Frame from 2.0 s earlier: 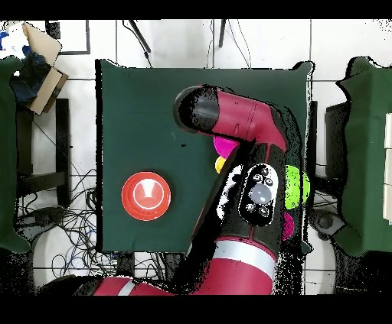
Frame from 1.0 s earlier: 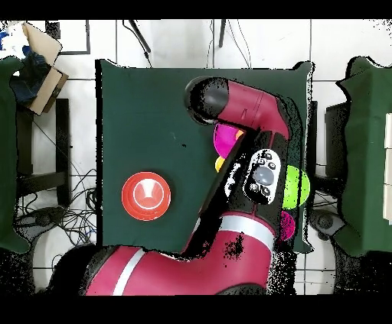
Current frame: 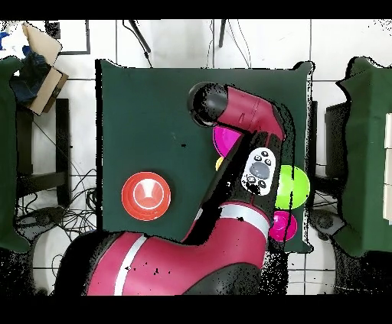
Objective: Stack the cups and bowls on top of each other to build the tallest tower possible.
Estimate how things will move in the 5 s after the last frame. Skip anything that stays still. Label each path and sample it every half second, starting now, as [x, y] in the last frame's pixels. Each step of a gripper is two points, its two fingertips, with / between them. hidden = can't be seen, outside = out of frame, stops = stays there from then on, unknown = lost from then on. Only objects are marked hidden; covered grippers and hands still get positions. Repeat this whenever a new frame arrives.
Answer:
orange cup: hidden hidden [256, 136] [256, 136] [256, 136] [256, 136] hidden hidden hidden hidden [255, 126]
gripper: [219, 103]/[229, 110] [223, 105]/[233, 113] [225, 111]/[235, 119] [239, 103]/[250, 112] [261, 100]/[270, 110] [251, 108]/[261, 117] [238, 108]/[248, 116] [239, 109]/[249, 117] [241, 114]/[251, 122] [239, 131]/[248, 138] [238, 138]/[248, 144]

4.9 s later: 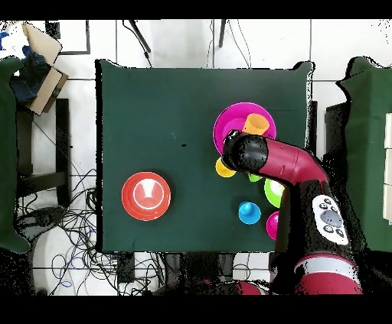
orange cup: [255, 127] [254, 126] [258, 130] [258, 132] hidden hidden hidden hidden hidden [257, 139] [257, 138]
gripper: [237, 138]/[248, 144] [241, 136]/[252, 143] [249, 132]/[260, 139] [259, 117]/[271, 124] [255, 116]/[266, 122] [238, 117]/[249, 123] [232, 116]/[243, 122] [237, 118]/[248, 123] [246, 124]/[257, 129] [255, 131]/[266, 136] [257, 131]/[268, 137]

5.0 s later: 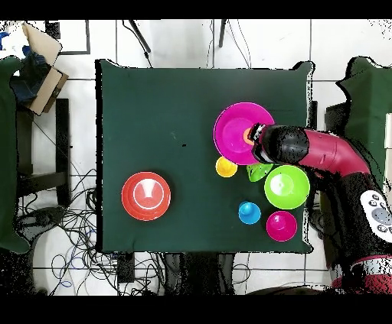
orange cup: [257, 138] [257, 138] [256, 138] [254, 137] [252, 136] hidden hidden hidden hidden hidden [239, 122]
gripper: [257, 131]/[268, 137] [256, 131]/[267, 136] [253, 131]/[264, 136] [249, 129]/[260, 135] [248, 129]/[259, 134] [246, 127]/[256, 132] [240, 124]/[251, 130] [238, 124]/[249, 130] [237, 123]/[248, 129] [234, 118]/[245, 123] [232, 115]/[243, 120]

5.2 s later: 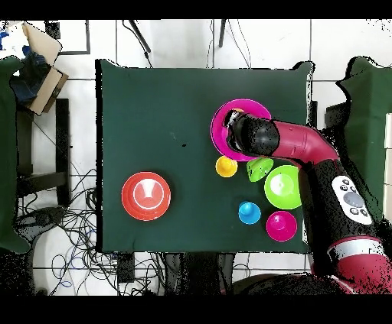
orange cup: [239, 122] [237, 123] [235, 128] [235, 130] [235, 131] [236, 131] [236, 134] [236, 137] [238, 136] [241, 123] [243, 121]
gripper: [232, 115]/[242, 120] [231, 116]/[242, 121] [230, 122]/[241, 126] [229, 124]/[240, 129] [230, 126]/[241, 130] [230, 126]/[241, 130] [229, 131]/[240, 136] [228, 146]/[239, 151] [234, 145]/[245, 150] [247, 126]/[259, 128] [252, 120]/[264, 124]

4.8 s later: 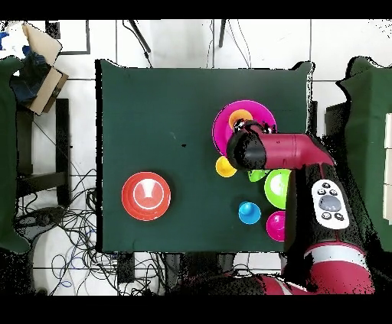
orange cup: [241, 121] [247, 121] [249, 122] [246, 124] [243, 123] [239, 121] [236, 120] [241, 122] [245, 122] stops
gripper: [250, 120]/[262, 123] [258, 124]/[269, 129] [254, 129]/[265, 134] [252, 130]/[263, 135] [251, 129]/[262, 134] [247, 123]/[258, 128] [244, 121]/[256, 126] [247, 125]/[258, 130] [255, 128]/[266, 133] [259, 120]/[271, 125] [260, 116]/[272, 121]

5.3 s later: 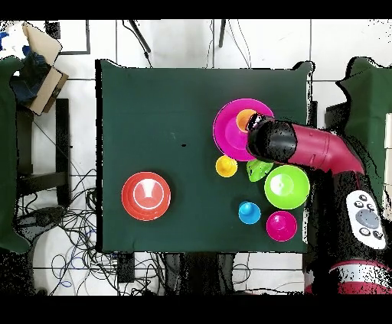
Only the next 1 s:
gripper: [259, 125]/[271, 131] [254, 128]/[266, 135] [238, 121]/[250, 128]

